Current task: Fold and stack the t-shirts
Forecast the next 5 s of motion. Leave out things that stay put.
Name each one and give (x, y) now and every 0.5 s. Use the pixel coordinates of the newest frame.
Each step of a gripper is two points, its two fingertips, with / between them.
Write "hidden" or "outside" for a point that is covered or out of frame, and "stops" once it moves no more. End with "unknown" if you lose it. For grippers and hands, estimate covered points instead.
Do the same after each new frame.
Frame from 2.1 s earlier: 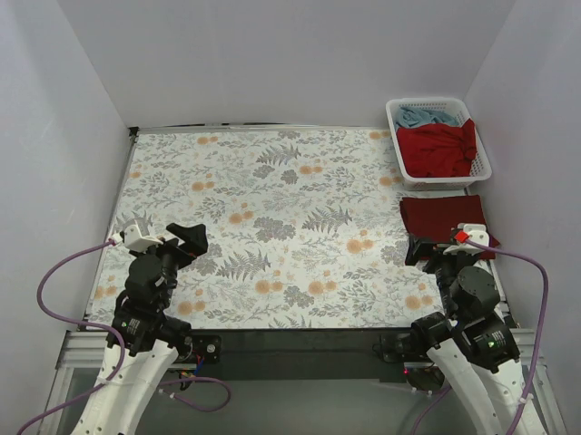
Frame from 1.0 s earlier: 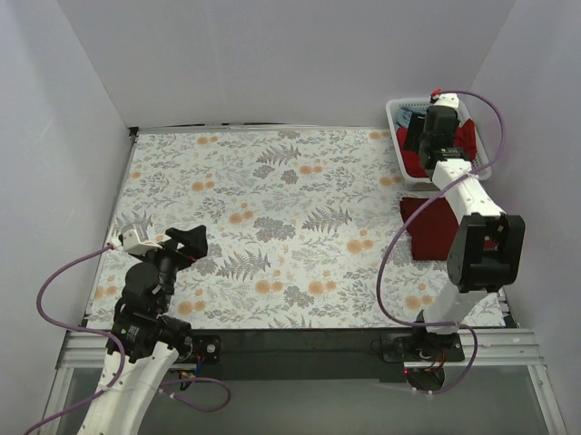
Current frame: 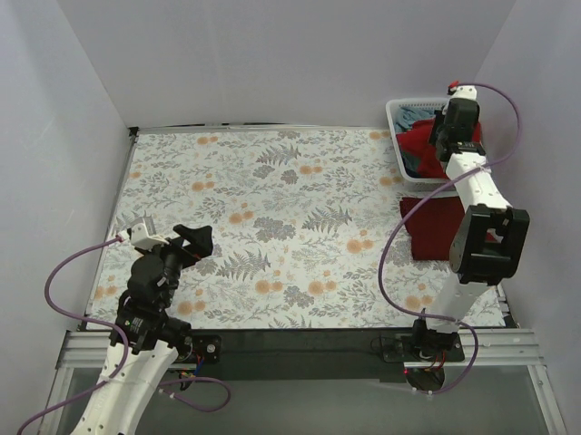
red t-shirt: (436, 145) (390, 153) (305, 183) (301, 220) (300, 235) (300, 235) (300, 235) (305, 210) (295, 174) (280, 227) (280, 227)
robot's left gripper: (182, 236)/(209, 225) (182, 236)/(209, 225) (182, 236)/(209, 225) (188, 238)/(215, 227) (225, 249)/(249, 234) (252, 246)/(268, 233) (268, 234)/(270, 232) (262, 161)/(264, 160) (238, 141)/(239, 140) (212, 252)/(221, 245) (207, 219)/(225, 210)
robot's right gripper: (439, 133)/(439, 133) (400, 87)/(400, 87) (331, 164)/(331, 164) (344, 243)/(352, 238) (333, 259)/(343, 254) (328, 267)/(337, 259) (329, 268)/(335, 262) (343, 197)/(343, 197) (357, 168)/(357, 168) (344, 255)/(353, 247) (331, 257)/(342, 251)

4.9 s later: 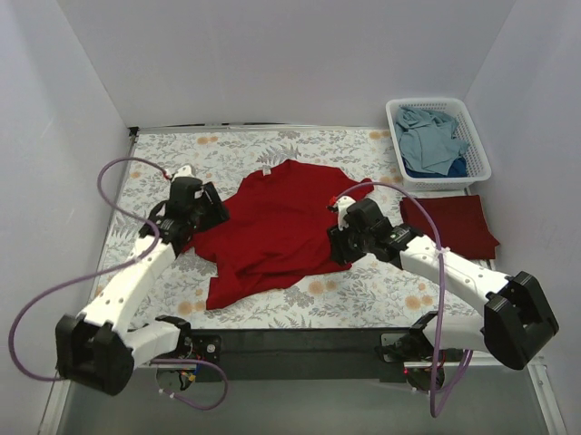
red t-shirt: (280, 227) (280, 227) (278, 226) (288, 220) (286, 220) (283, 220) (282, 211) (282, 197) (281, 193) stops
robot's left gripper: (210, 219)/(227, 211) (228, 240)/(240, 235) (246, 262)/(256, 254) (313, 261)/(322, 253) (234, 225)/(239, 221) (219, 249)/(222, 247) (200, 241)/(202, 238) (196, 252)/(199, 248) (183, 244)/(192, 234) (217, 248)/(229, 240) (218, 248)/(228, 240)
robot's right gripper: (330, 258)/(340, 252) (327, 265)/(337, 262) (329, 212)/(338, 213) (344, 189)/(354, 188) (313, 256)/(321, 253) (311, 264)/(320, 262) (333, 227)/(342, 228) (352, 204)/(363, 204) (347, 242)/(362, 244) (338, 235)/(349, 238) (359, 222)/(359, 222)

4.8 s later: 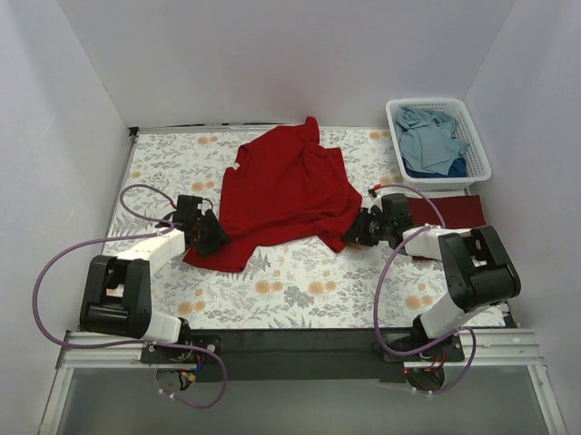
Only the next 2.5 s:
robot's right gripper: (342, 238)/(344, 238) (369, 180)/(369, 180) (346, 225)/(358, 220) (359, 214)/(371, 213) (356, 211)/(368, 210) (355, 213)/(362, 212)

